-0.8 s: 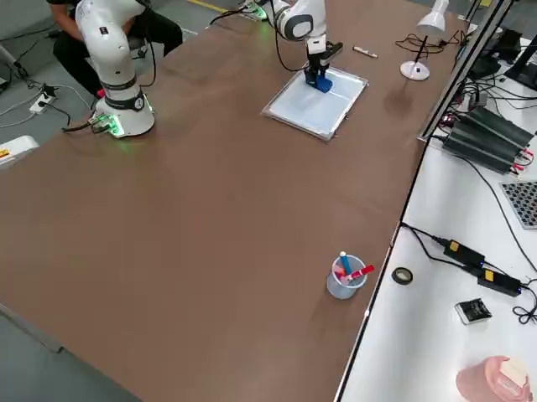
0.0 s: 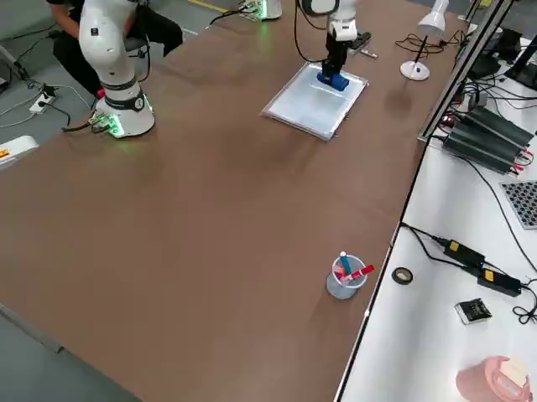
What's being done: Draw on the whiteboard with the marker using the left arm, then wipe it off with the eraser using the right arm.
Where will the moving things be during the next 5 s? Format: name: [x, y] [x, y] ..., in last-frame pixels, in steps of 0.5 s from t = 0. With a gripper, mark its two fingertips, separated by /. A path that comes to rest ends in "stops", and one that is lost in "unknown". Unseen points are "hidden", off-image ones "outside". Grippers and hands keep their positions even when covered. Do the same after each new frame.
blue whiteboard eraser: [333, 80] [319, 100] [305, 119] [291, 139] [270, 161] [260, 179] [258, 193] stops
robot's right gripper: [329, 83]/[336, 77] [322, 82]/[327, 75] [313, 116]/[316, 109] [289, 145]/[293, 136] [261, 169]/[268, 160] [255, 191]/[263, 181] [254, 199]/[262, 189] [255, 198]/[265, 186] [253, 198]/[268, 182] [263, 183]/[279, 168] [284, 151]/[299, 137]

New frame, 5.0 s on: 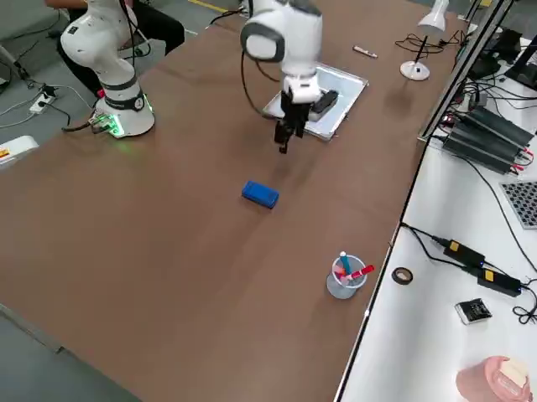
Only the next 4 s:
robot's right gripper: [284, 151]/[299, 137] [295, 128]/[309, 112] [289, 107]/[307, 91] [288, 75]/[309, 59] [281, 60]/[303, 45] [276, 56]/[299, 41] [272, 60]/[294, 45] stops

